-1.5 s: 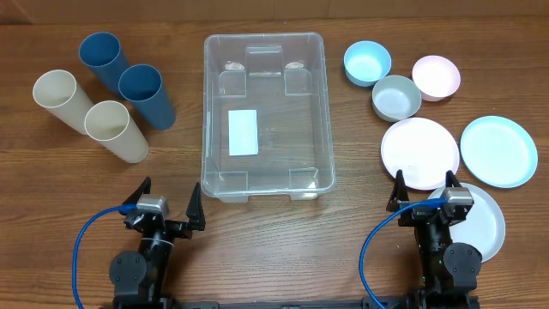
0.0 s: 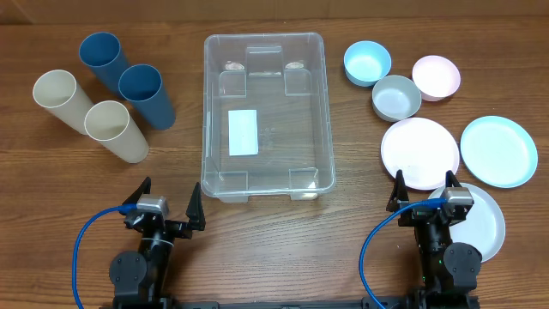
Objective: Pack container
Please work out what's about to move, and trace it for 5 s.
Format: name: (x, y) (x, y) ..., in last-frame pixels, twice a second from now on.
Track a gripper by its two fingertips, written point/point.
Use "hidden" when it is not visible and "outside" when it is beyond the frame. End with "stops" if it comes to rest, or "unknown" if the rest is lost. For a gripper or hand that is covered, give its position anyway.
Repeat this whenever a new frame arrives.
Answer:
pink plate: (419, 154) (419, 154) (419, 154) (419, 154) (420, 154) (420, 154) (423, 154) (423, 157) (425, 175) (426, 158) (410, 111)
grey plate: (464, 223) (464, 223) (464, 223) (464, 223) (464, 223) (464, 223) (464, 223) (465, 226) (473, 242) stops
robot's right gripper: (399, 172)/(446, 173) (369, 185)/(407, 168) (390, 139)/(433, 140) (395, 134)/(427, 159) (441, 143)/(461, 181) (376, 149)/(411, 169) (372, 149)/(403, 158) (379, 163)/(391, 166) (388, 167)/(388, 167) (390, 141)/(390, 141) (370, 107)/(370, 107)

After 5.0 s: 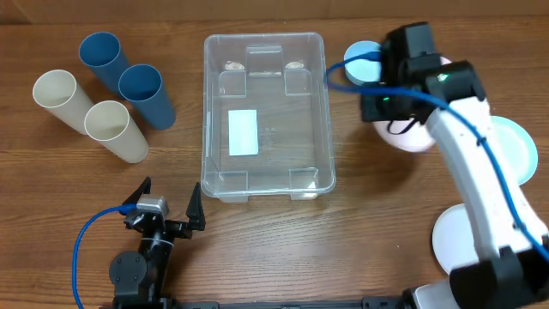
pink plate: (410, 111) (360, 122) (311, 133) (272, 143) (273, 150) stops
robot's right gripper: (370, 107)/(370, 107) (255, 141)/(255, 141) (241, 161)/(241, 161) (248, 164)/(248, 164) (248, 174)/(248, 174) (241, 182)/(251, 176) (248, 125)/(266, 117) (424, 59)/(447, 71) (518, 190)/(528, 213) (519, 236)/(522, 259) (509, 214)/(507, 235)

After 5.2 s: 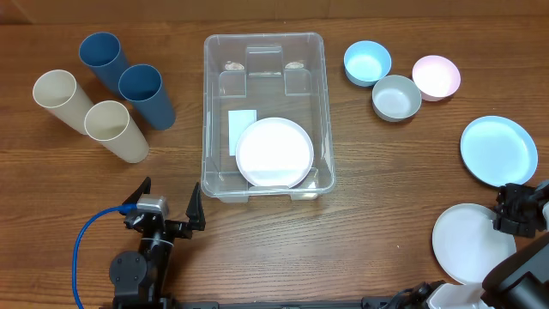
grey plate: (474, 245) (476, 239) (478, 228) (459, 154) (327, 110) (291, 120) (274, 137) (274, 149) stops
robot's right gripper: (499, 202)/(497, 222) (490, 209)/(490, 210) (456, 196)/(456, 197) (438, 125)/(438, 125) (289, 134)/(289, 134) (243, 154)/(243, 154) (251, 155)/(251, 155) (244, 171)/(259, 160) (260, 111)/(284, 102) (539, 93)/outside (524, 168)/(531, 184)

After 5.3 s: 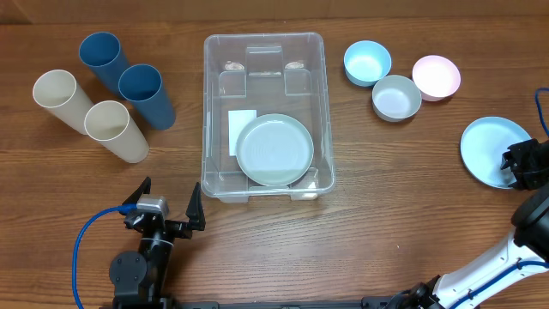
light blue plate: (498, 153) (498, 154) (494, 150) (491, 60) (280, 112) (275, 148) (281, 153) (281, 154) (280, 154) (276, 154) (274, 154)
robot's right gripper: (504, 170)/(512, 185) (511, 177)/(518, 192) (506, 186)/(506, 186) (526, 70)/(526, 70) (323, 124)/(323, 124) (314, 153)/(314, 153) (297, 154)/(315, 154) (339, 129)/(362, 131) (363, 159)/(378, 162) (339, 172)/(354, 173) (391, 96)/(415, 110)

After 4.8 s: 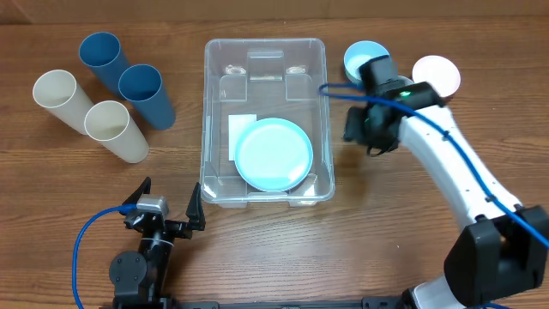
grey bowl: (396, 98) (396, 98) (393, 107) (383, 57) (307, 72) (269, 85) (280, 91) (287, 94) stops
robot's right gripper: (349, 133)/(371, 139) (403, 96)/(421, 112) (406, 124)/(406, 124) (393, 70)/(394, 70) (289, 92)/(289, 92) (303, 75)/(304, 75) (305, 85)/(305, 85) (300, 85)/(310, 83) (355, 7)/(386, 15) (375, 65)/(388, 74) (373, 80)/(380, 85)

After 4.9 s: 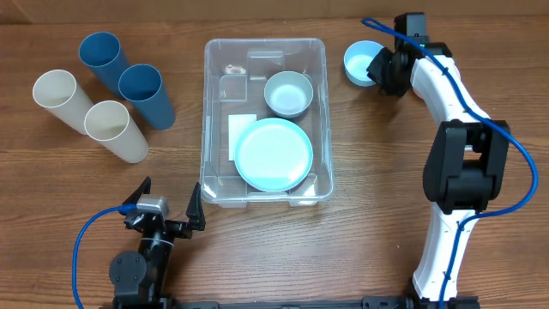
light blue bowl: (367, 64) (358, 70) (370, 13) (333, 44) (295, 76) (285, 90) stops
robot's right gripper: (373, 76)/(381, 83) (376, 85)/(376, 85) (397, 27)/(397, 27) (313, 85)/(313, 85) (308, 86)/(308, 86) (306, 90)/(309, 90) (300, 87)/(310, 87) (281, 103)/(282, 103) (278, 99)/(278, 99) (276, 88)/(276, 88) (276, 95)/(276, 95)

